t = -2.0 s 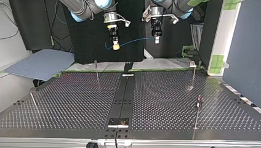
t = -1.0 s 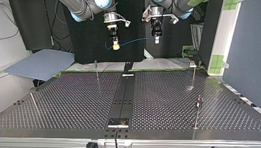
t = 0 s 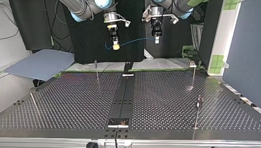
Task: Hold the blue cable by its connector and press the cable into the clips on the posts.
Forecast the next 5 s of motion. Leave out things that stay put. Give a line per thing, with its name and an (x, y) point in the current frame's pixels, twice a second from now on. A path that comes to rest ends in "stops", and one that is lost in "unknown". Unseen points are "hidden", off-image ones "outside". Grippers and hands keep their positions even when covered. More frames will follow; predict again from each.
blue cable: (133, 41) (134, 39) (134, 38) (135, 36) (135, 36) (136, 37) (138, 46) (140, 54) (144, 60) (152, 64) (161, 72)
robot's left gripper: (157, 43) (157, 43) (157, 40) (157, 40) (157, 40) (157, 38) (160, 43) (162, 53) (169, 63) (182, 69) (196, 78)
robot's right gripper: (117, 47) (117, 47) (121, 42) (121, 41) (121, 41) (124, 42) (122, 51) (122, 61) (120, 68) (123, 72) (127, 80)

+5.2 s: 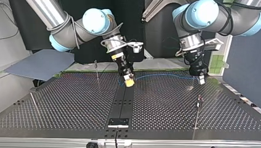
blue cable: (164, 75) (169, 82) (171, 88) (172, 87) (173, 89) (176, 93) (179, 95) (180, 101) (179, 102) stops
robot's left gripper: (202, 82) (210, 93) (215, 97) (213, 100) (216, 105) (222, 109) (226, 118) (227, 126) (223, 124) (217, 120) (216, 117)
robot's right gripper: (131, 81) (135, 90) (136, 94) (139, 91) (137, 91) (129, 96) (128, 103) (125, 113) (121, 114) (125, 112) (126, 111)

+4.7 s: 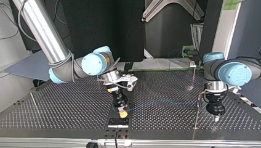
robot's left gripper: (217, 120) (215, 114) (206, 103) (206, 95) (210, 92) (206, 91) (205, 91) (205, 92) (205, 92) (194, 95) (188, 104)

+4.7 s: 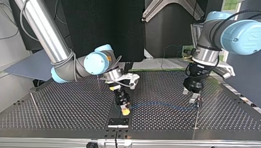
blue cable: (177, 107) (177, 107) (177, 106) (177, 106) (177, 106) (177, 103) (176, 98) (175, 91) (174, 84) (176, 78) (176, 79)
robot's left gripper: (189, 97) (188, 108) (189, 111) (188, 113) (187, 113) (189, 115) (183, 111) (167, 94) (155, 78) (146, 68) (145, 67)
robot's right gripper: (127, 109) (128, 109) (128, 109) (129, 108) (129, 108) (129, 108) (127, 104) (122, 97) (120, 91) (118, 86) (118, 77)

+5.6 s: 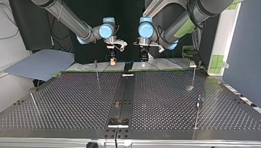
blue cable: (175, 83) (174, 84) (172, 83) (169, 78) (166, 66) (164, 65) (161, 64) (157, 62) (154, 63) stops
robot's left gripper: (144, 66) (139, 63) (132, 57) (123, 52) (118, 51) (113, 55) (112, 55) (109, 59) (107, 64) (107, 64) (104, 60)
robot's right gripper: (114, 62) (107, 57) (101, 53) (95, 49) (88, 50) (88, 54) (84, 57) (80, 62) (76, 64) stops

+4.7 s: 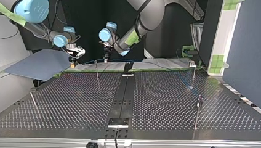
blue cable: (153, 63) (153, 63) (151, 63) (151, 63) (151, 68) (150, 70) (150, 71) (150, 70) (149, 70) (148, 72) (147, 73)
robot's left gripper: (106, 62) (104, 59) (103, 61) (106, 64) (109, 69) (107, 71) (106, 72) (109, 72) (111, 69) (113, 72) (114, 73)
robot's right gripper: (75, 65) (75, 63) (73, 65) (72, 66) (73, 68) (73, 70) (77, 70) (76, 70) (73, 71) (71, 72) (68, 73)

